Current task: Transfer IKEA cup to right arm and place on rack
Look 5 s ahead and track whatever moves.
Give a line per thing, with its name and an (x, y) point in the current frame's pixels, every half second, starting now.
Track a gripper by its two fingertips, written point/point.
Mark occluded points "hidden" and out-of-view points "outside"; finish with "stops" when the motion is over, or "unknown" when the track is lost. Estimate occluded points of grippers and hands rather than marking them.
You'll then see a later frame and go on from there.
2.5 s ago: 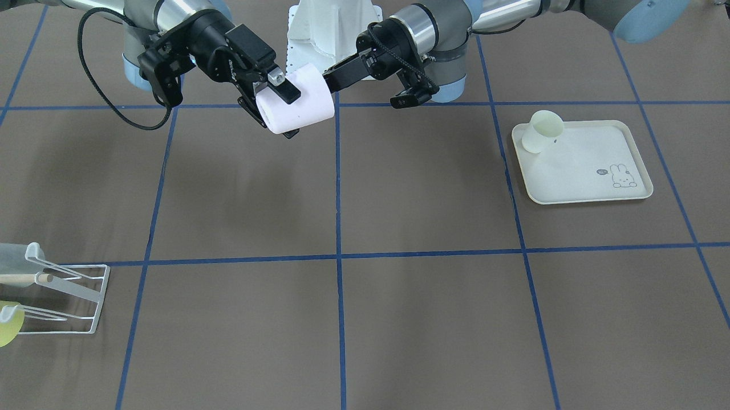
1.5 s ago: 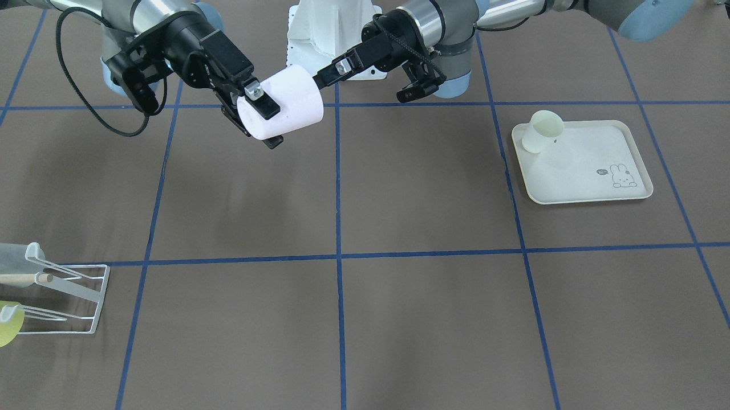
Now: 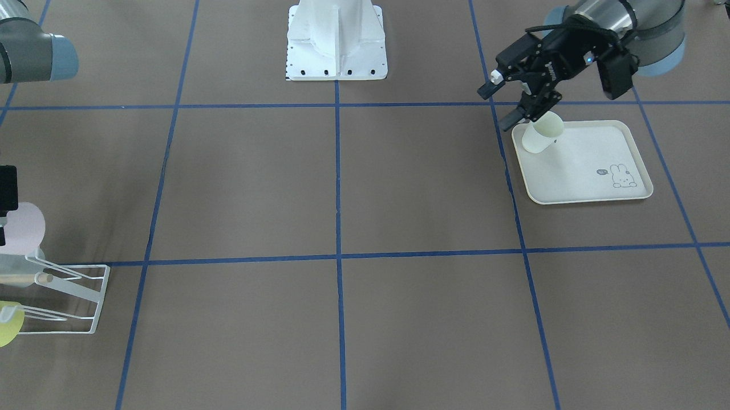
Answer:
pale pink cup: (19, 230) (21, 236) (22, 243) (23, 245) (27, 247) (43, 253) (51, 256) stops
robot's left gripper: (493, 125)/(475, 95) (543, 125)/(519, 98) (545, 126)/(521, 98) (544, 126)/(521, 99) (544, 126)/(521, 99) (544, 126)/(520, 99) (549, 129)/(525, 103) (585, 145)/(552, 125) (613, 155)/(573, 141) (636, 150)/(595, 137) (629, 143)/(589, 130)
robot's right gripper: outside outside (5, 262)/outside (15, 265)/outside (23, 265)/outside (29, 265)/outside (45, 252)/outside (68, 221)/(14, 226) (109, 200)/(62, 212) (153, 184)/(122, 199) (177, 169)/(157, 187)

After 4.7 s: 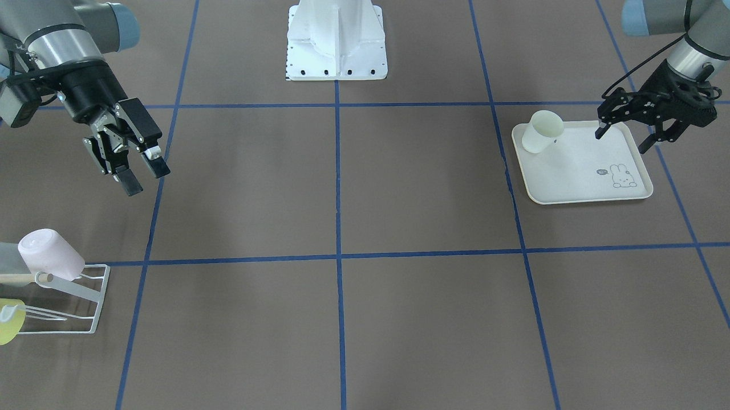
cream white cup: (542, 131) (542, 131) (542, 131) (542, 131) (547, 129) (553, 127) (556, 144) (553, 182) (501, 171) (449, 160) (408, 142)
robot's left gripper: (638, 147)/(597, 134) (619, 141)/(581, 128) (594, 137)/(559, 122) (580, 135)/(550, 121) (567, 134)/(556, 129) (559, 118)/(559, 118) (589, 141)/(588, 141) (574, 172)/(573, 172) (540, 175)/(540, 175) (457, 158)/(457, 158) (402, 140)/(403, 140)
robot's right gripper: (163, 178)/(137, 195) (179, 167)/(160, 186) (181, 166)/(162, 185) (180, 166)/(162, 185) (181, 166)/(162, 184) (183, 162)/(164, 182) (198, 153)/(179, 174) (243, 133)/(226, 157) (283, 111)/(271, 141) (299, 105)/(288, 137) (302, 97)/(295, 131)

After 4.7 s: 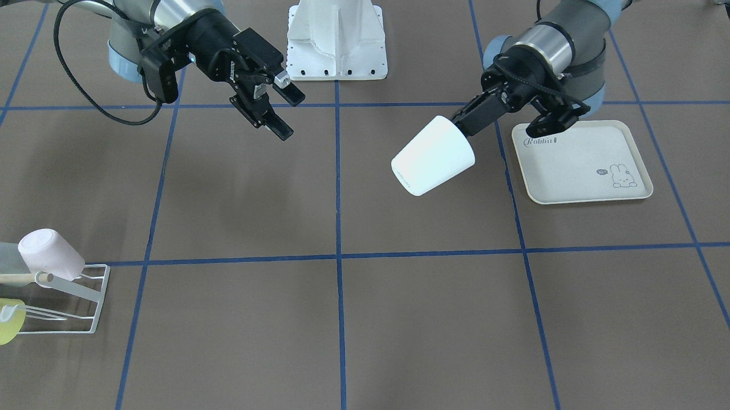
cream white cup: (433, 156) (396, 136) (359, 117) (341, 112) (324, 108) (312, 105) (309, 103) (307, 101) (308, 101) (283, 113) (200, 154)
robot's left gripper: (433, 152)/(434, 152) (392, 134)/(392, 134) (357, 116)/(357, 116) (342, 112)/(342, 112) (324, 111)/(324, 111) (311, 105)/(312, 105) (309, 102)/(309, 102) (309, 102)/(310, 102) (308, 98)/(310, 98) (306, 98)/(320, 93) (312, 101)/(329, 90)
robot's right gripper: (302, 104)/(291, 136) (300, 94)/(296, 128) (301, 98)/(298, 131) (306, 103)/(301, 135) (311, 102)/(304, 134) (318, 94)/(311, 129) (316, 97)/(309, 131) (313, 100)/(306, 134) (315, 111)/(310, 135) (310, 112)/(306, 136) (256, 137)/(254, 161)

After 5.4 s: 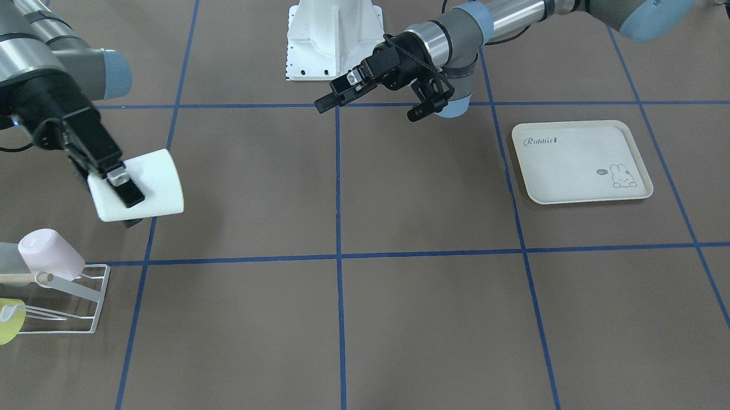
cream white cup: (137, 186) (64, 248) (9, 298) (5, 308) (0, 319) (4, 317) (9, 313) (18, 313) (30, 316) stops
robot's left gripper: (317, 107)/(331, 90) (354, 141)/(355, 122) (430, 158)/(421, 138) (440, 152)/(429, 131) (441, 150)/(430, 130) (443, 150)/(431, 131) (442, 149)/(430, 130) (441, 149)/(430, 130) (442, 147)/(430, 127) (491, 161)/(472, 139) (589, 186)/(555, 163)
robot's right gripper: (146, 201)/(144, 220) (46, 278)/(25, 287) outside outside outside (4, 339)/outside (4, 332)/outside (10, 329)/outside (24, 319)/outside outside outside

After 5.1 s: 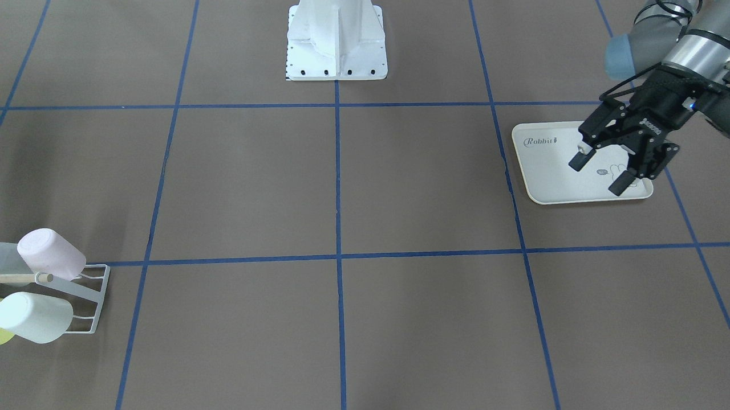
robot's left gripper: (607, 189)/(570, 167) (724, 195)/(672, 173) outside outside outside outside outside outside outside stops

